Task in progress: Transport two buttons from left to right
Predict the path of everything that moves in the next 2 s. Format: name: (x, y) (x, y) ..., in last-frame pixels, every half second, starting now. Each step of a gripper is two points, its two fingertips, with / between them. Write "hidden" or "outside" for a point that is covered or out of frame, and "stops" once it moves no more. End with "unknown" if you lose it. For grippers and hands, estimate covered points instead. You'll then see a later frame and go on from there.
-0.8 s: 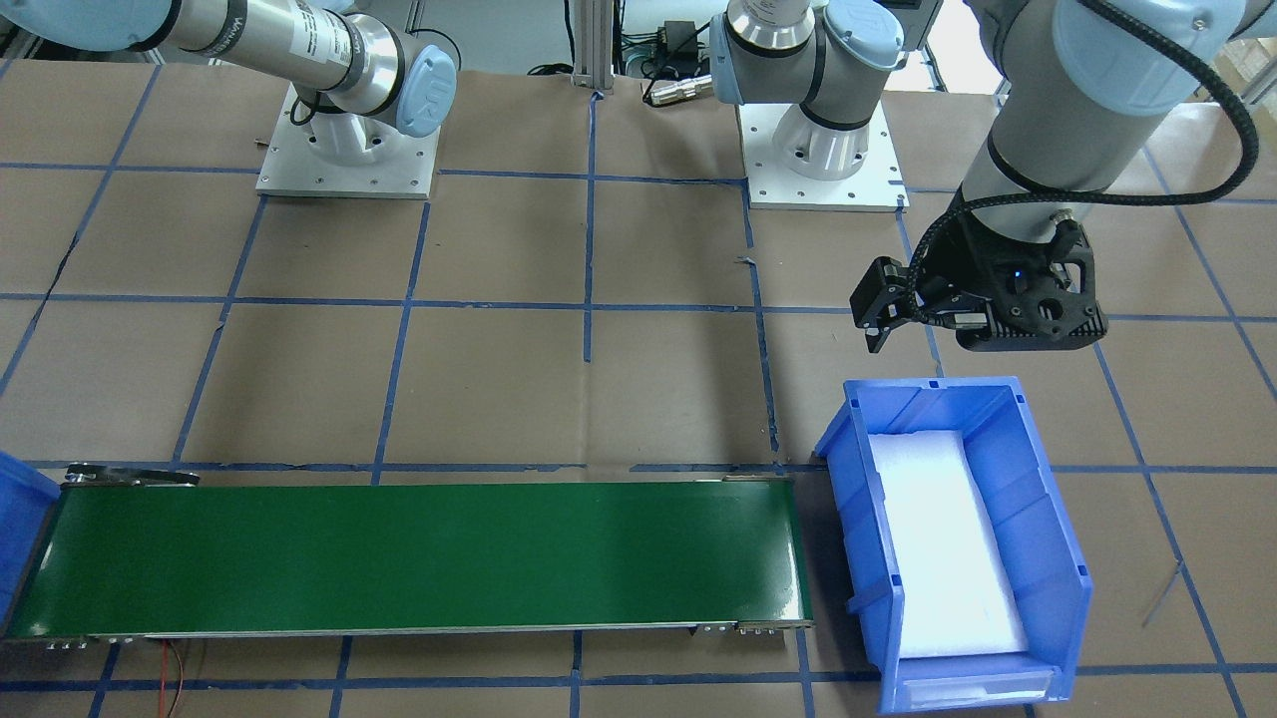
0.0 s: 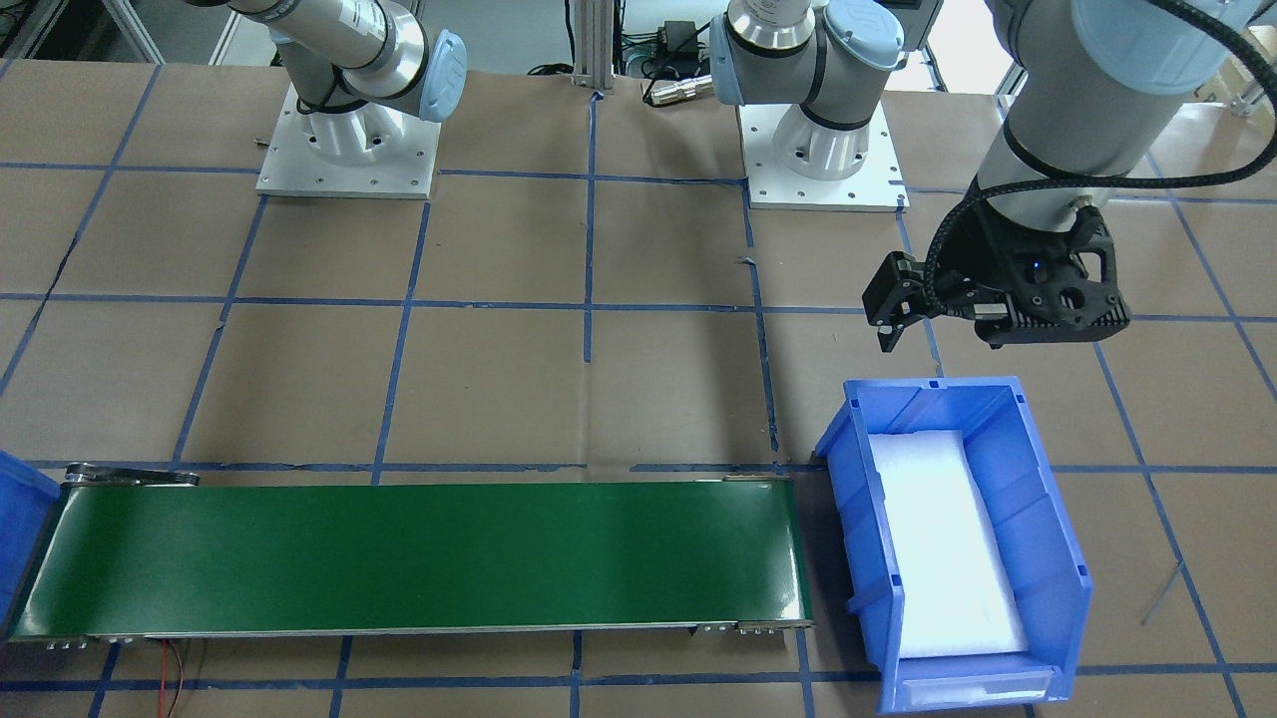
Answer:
robot's right gripper: outside (224, 578)/(104, 600) (304, 431)/(193, 441) (327, 352)/(219, 360) (322, 344)/(212, 350)

